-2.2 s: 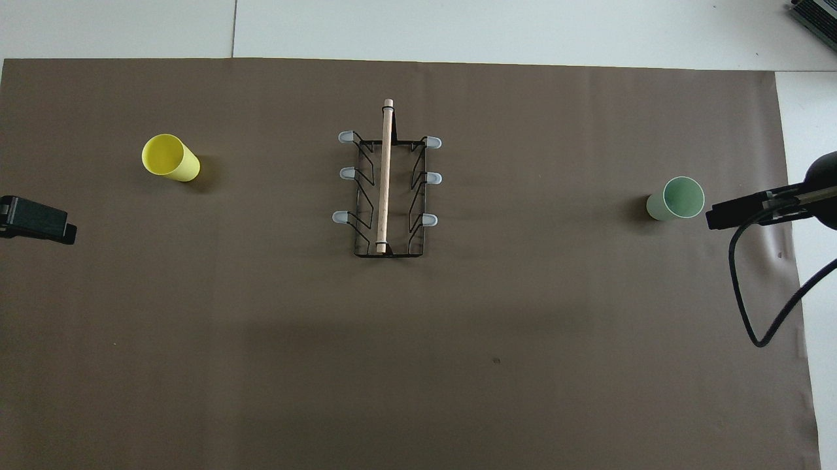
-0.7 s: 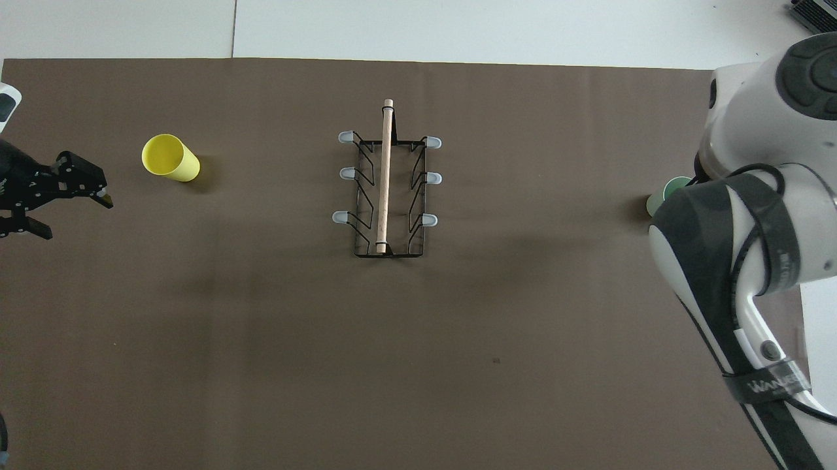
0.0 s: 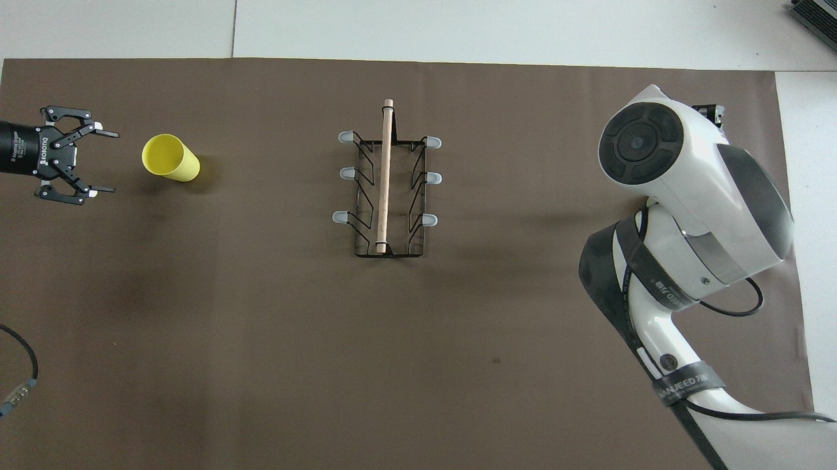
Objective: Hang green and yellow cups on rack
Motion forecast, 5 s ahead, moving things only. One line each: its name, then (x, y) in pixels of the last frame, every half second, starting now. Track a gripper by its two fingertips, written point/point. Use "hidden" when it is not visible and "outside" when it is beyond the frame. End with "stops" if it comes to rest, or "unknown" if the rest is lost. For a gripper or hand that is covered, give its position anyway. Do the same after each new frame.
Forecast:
yellow cup: (170, 158) (170, 158) (170, 158) (170, 158) (170, 158) (170, 158) (172, 159) (161, 145) (159, 124) (197, 112) (260, 138)
robot's left gripper: (113, 138)/(108, 188) (114, 145)/(131, 190) (122, 157)/(146, 196) (140, 157)/(168, 194) (142, 153)/(171, 188) (157, 144)/(188, 179) (163, 145)/(193, 177) (163, 135)/(184, 164) (145, 100)/(164, 137) (190, 84)/(198, 128) (258, 112)/(250, 152)
robot's right gripper: (720, 135)/(711, 197) (659, 139)/(668, 193) (616, 156)/(623, 203) (630, 169)/(642, 212) (639, 175)/(654, 217) (647, 181)/(663, 222) (656, 183)/(673, 224) (665, 185)/(682, 226) (671, 186)/(685, 220) (677, 186)/(691, 214) (657, 183)/(664, 213)

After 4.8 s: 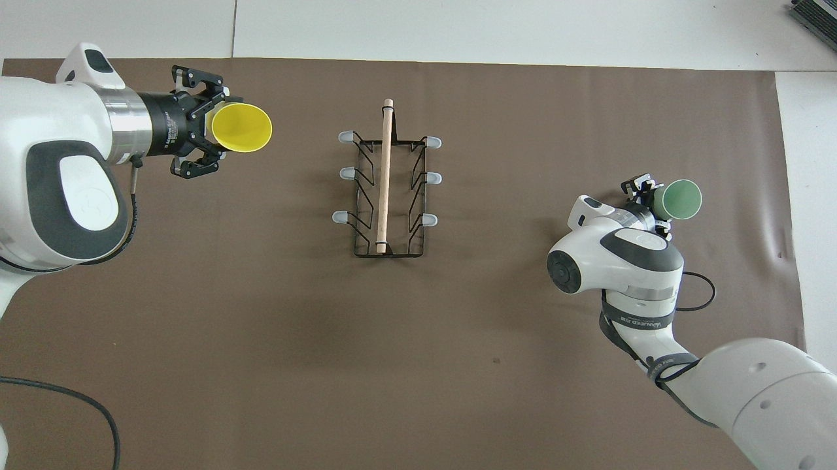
yellow cup: (241, 128) (282, 150) hidden (288, 200) (305, 195) (304, 190) (301, 183) (309, 190) (322, 202) (331, 211) (340, 218)
green cup: (676, 200) (656, 199) (585, 186) (532, 173) (520, 170) (514, 185) (466, 191) (438, 187) (424, 198) (422, 222) (424, 232)
robot's left gripper: (237, 100)/(234, 142) (291, 136)/(271, 172) (315, 194)/(285, 223) (315, 186)/(282, 212) (328, 185)/(295, 209) (324, 178)/(291, 203) (318, 172)/(286, 197) (330, 181)/(298, 205) (340, 193)/(309, 216) (346, 199)/(314, 222) (358, 200)/(314, 233)
robot's right gripper: (662, 184)/(673, 212) (641, 181)/(639, 213) (571, 171)/(556, 204) (524, 148)/(503, 180) (508, 147)/(491, 184) (506, 169)/(491, 205) (461, 163)/(442, 198) (417, 171)/(397, 202) (415, 173)/(395, 203) (419, 206)/(400, 235) (421, 215)/(403, 244)

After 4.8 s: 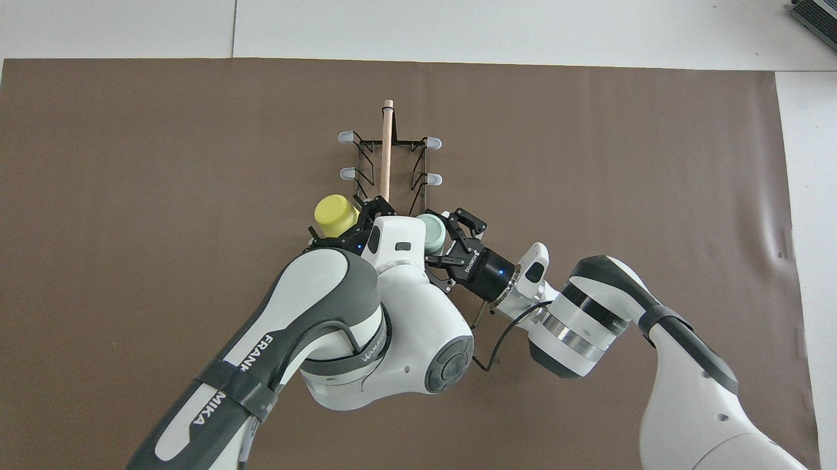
robot's left gripper: (353, 200)/(315, 228) (355, 196)/(312, 229) (327, 161)/(281, 202) (245, 120)/(195, 164) (163, 113)/(108, 151) (116, 139)/(54, 162) (66, 190)/outside (64, 223)/outside (91, 221)/(15, 220) (99, 231)/(25, 230) (92, 231)/(17, 230)
robot's right gripper: (423, 212)/(404, 240) (426, 216)/(401, 254) (434, 201)/(402, 241) (462, 187)/(432, 233) (514, 151)/(494, 205) (561, 131)/(552, 189) (586, 160)/(577, 216) (647, 203)/(619, 250) (691, 235)/(638, 267) (743, 230)/(684, 251) (721, 217)/(657, 229)

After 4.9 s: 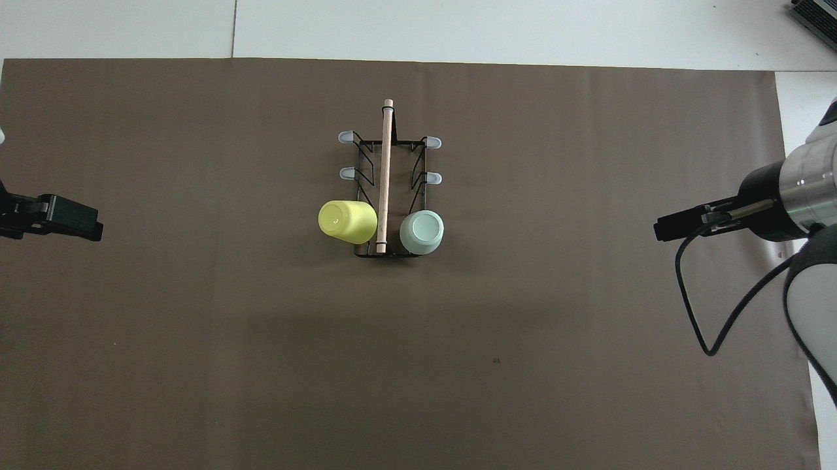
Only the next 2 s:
robot's left gripper: (95, 232)/(20, 231) (85, 225)/(8, 224) stops

